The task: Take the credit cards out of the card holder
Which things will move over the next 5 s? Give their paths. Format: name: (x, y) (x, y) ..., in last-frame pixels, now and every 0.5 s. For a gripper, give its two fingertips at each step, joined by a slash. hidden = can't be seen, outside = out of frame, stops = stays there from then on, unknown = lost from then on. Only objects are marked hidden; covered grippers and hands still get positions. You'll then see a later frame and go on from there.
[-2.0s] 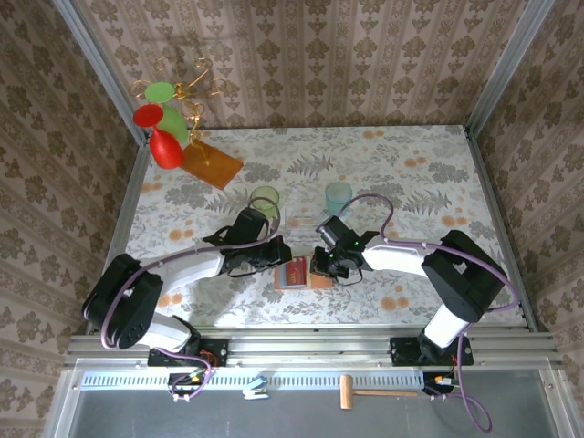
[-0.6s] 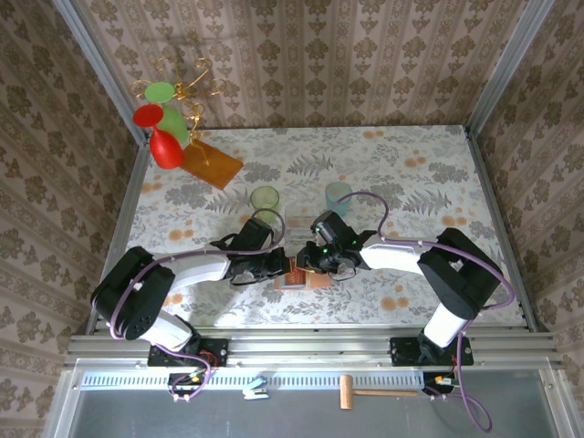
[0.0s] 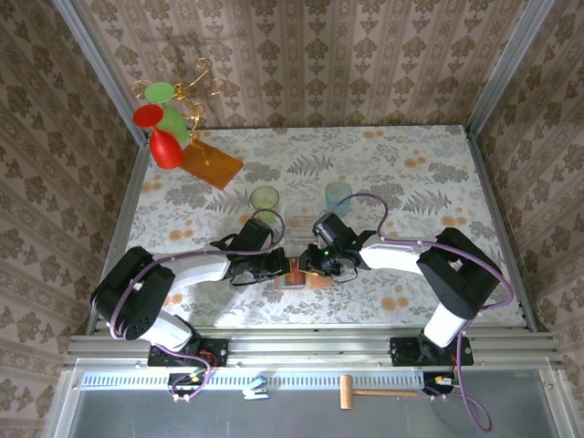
red credit card: (295, 271) (295, 271) (295, 271) (297, 271) (297, 271) (297, 271) (297, 271) (302, 271) (308, 271) (312, 271) (313, 272)
robot's right gripper: (300, 268)/(306, 270) (301, 267)/(304, 268) (299, 268)/(304, 270) (303, 269)/(309, 270) (308, 264)/(313, 266) (308, 266)/(312, 268) (303, 266)/(307, 268) (305, 266)/(307, 267) (315, 266)/(316, 267) stops

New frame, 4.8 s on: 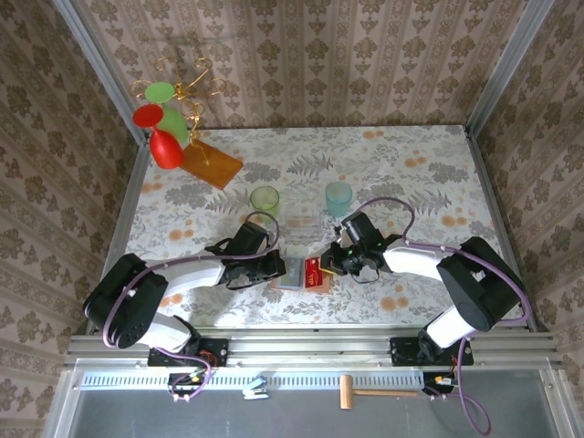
red credit card: (314, 272) (312, 271) (313, 271) (313, 270) (315, 268) (318, 260) (318, 249) (313, 236) (310, 232) (307, 228) (305, 227)
robot's left gripper: (285, 271)/(285, 271) (272, 268)/(277, 265) (273, 276)/(278, 274) (275, 276)/(280, 274) (276, 277)/(281, 274) (275, 275)/(280, 273) (261, 260)/(267, 257) (244, 251)/(251, 247) stops
robot's right gripper: (321, 266)/(322, 266) (318, 265)/(319, 266) (315, 266)/(317, 267) (316, 266)/(319, 267) (317, 268)/(319, 268) (322, 268)/(322, 268) (325, 245)/(325, 245) (315, 233)/(315, 233) (309, 220)/(309, 220) (306, 214)/(306, 214) (307, 225)/(307, 225)

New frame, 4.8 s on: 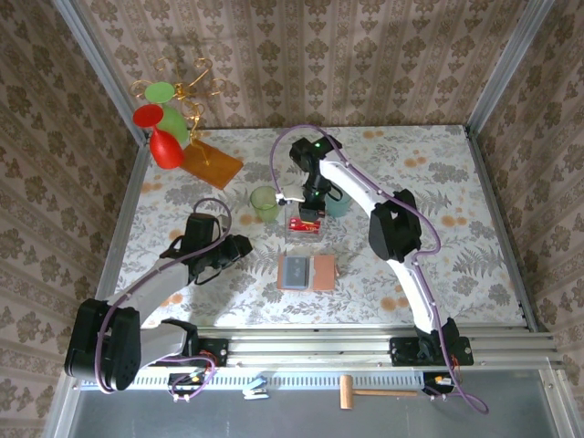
robot's left gripper: (244, 251)/(251, 246) (244, 250)/(251, 246) (246, 249)/(252, 245) (257, 249)/(263, 245) (272, 253)/(278, 249) (280, 257)/(284, 255) (280, 266)/(281, 266) (280, 270)/(280, 270) stops
robot's right gripper: (306, 221)/(306, 221) (306, 229)/(306, 229) (305, 230)/(306, 226) (305, 219)/(306, 213) (310, 227)/(314, 225) (315, 248)/(319, 249) (298, 258)/(304, 260) (294, 263)/(300, 265) (294, 268)/(302, 272) (297, 269)/(306, 272) (299, 270)/(308, 274)

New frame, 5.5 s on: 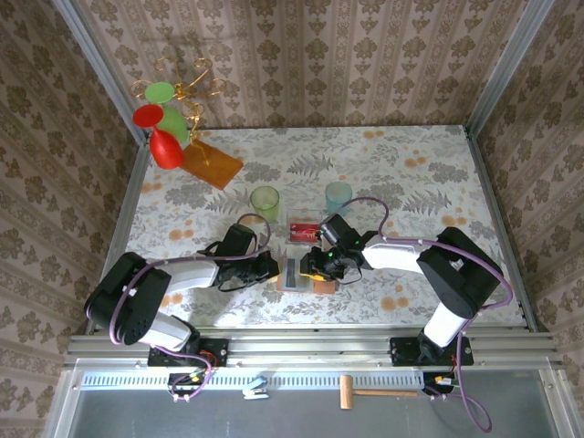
robot's left gripper: (279, 272)/(279, 272) (282, 265)/(285, 263) (292, 264)/(295, 262) (295, 268)/(298, 266) (298, 266)/(300, 265) (306, 257)/(312, 253) (318, 263)/(326, 259) (318, 257)/(325, 253) (306, 258)/(312, 254) (295, 266)/(300, 262) (290, 267)/(294, 265)
robot's right gripper: (302, 272)/(310, 275) (302, 273)/(311, 276) (303, 273)/(311, 276) (303, 273)/(311, 275) (304, 270)/(312, 273) (319, 261)/(327, 265) (334, 258)/(343, 262) (335, 262)/(344, 266) (327, 263)/(336, 266) (311, 260)/(320, 263) (300, 264)/(308, 266)

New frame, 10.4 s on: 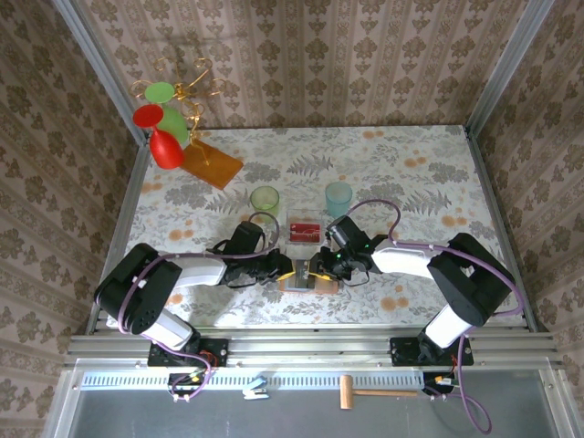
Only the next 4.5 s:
black credit card: (306, 274) (306, 273) (306, 273) (309, 273) (314, 272) (316, 264) (317, 248) (316, 241) (317, 238) (322, 233)
robot's left gripper: (293, 271)/(295, 270) (292, 272)/(293, 271) (291, 273)/(293, 272) (292, 273)/(293, 272) (291, 274)/(293, 273) (287, 262)/(291, 259) (246, 225)/(255, 224) (221, 245)/(232, 245) (217, 230)/(229, 232) (204, 236)/(215, 238)
robot's right gripper: (311, 270)/(318, 273) (310, 271)/(315, 274) (312, 271)/(313, 271) (317, 269)/(318, 270) (322, 268)/(322, 269) (323, 262)/(323, 262) (323, 244)/(323, 244) (321, 237)/(321, 237) (322, 234)/(322, 234) (328, 229)/(328, 229)

